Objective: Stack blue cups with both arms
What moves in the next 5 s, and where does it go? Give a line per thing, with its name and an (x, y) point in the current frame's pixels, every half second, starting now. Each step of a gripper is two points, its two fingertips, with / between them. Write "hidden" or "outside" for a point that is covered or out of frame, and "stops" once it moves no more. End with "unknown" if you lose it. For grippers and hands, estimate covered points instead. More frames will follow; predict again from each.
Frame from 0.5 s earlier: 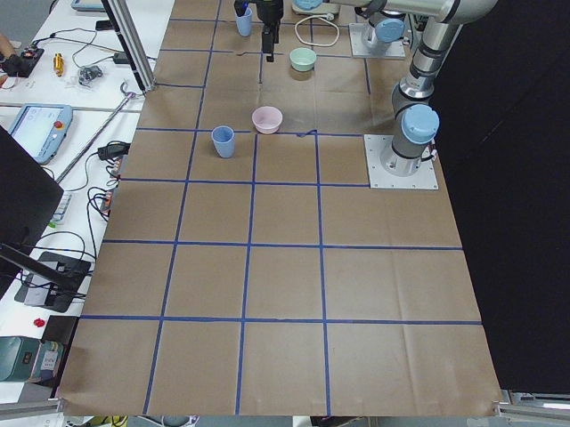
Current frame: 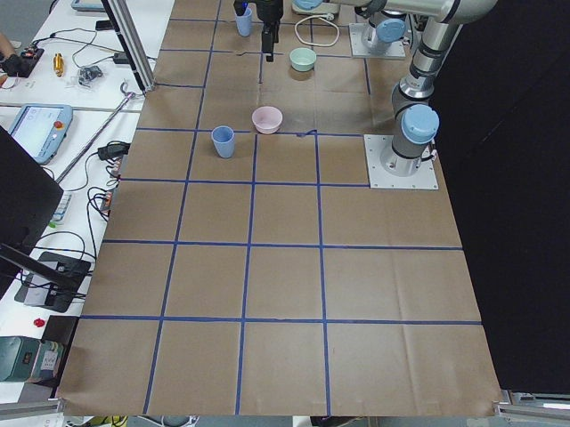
blue cup: (224, 141) (224, 141) (224, 141) (224, 141) (224, 141) (224, 141) (221, 123) (223, 104) (225, 85) (225, 80) (225, 80)
right gripper: (270, 61)/(271, 54) (251, 90)/(252, 83) (232, 119)/(234, 112) (219, 140)/(220, 134) (221, 139)/(222, 135) (223, 138)/(223, 135) (220, 119)/(220, 116) (222, 100)/(223, 97) (225, 81)/(226, 77) (227, 73)/(228, 68) (230, 69)/(231, 62)

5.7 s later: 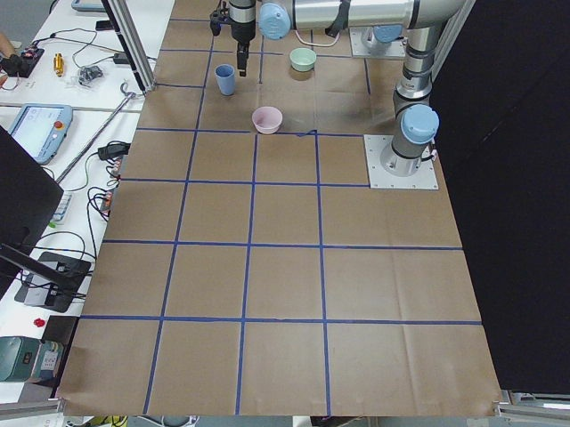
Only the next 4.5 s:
blue cup: hidden hidden (224, 43) (224, 52) (224, 62) (224, 70) stops
right gripper: (242, 76)/(243, 68) (256, 70)/(257, 63) (265, 66)/(266, 59) stops
left gripper: outside outside (227, 33)/(227, 30) (226, 42)/(226, 40) (225, 52)/(225, 49) outside outside outside outside outside

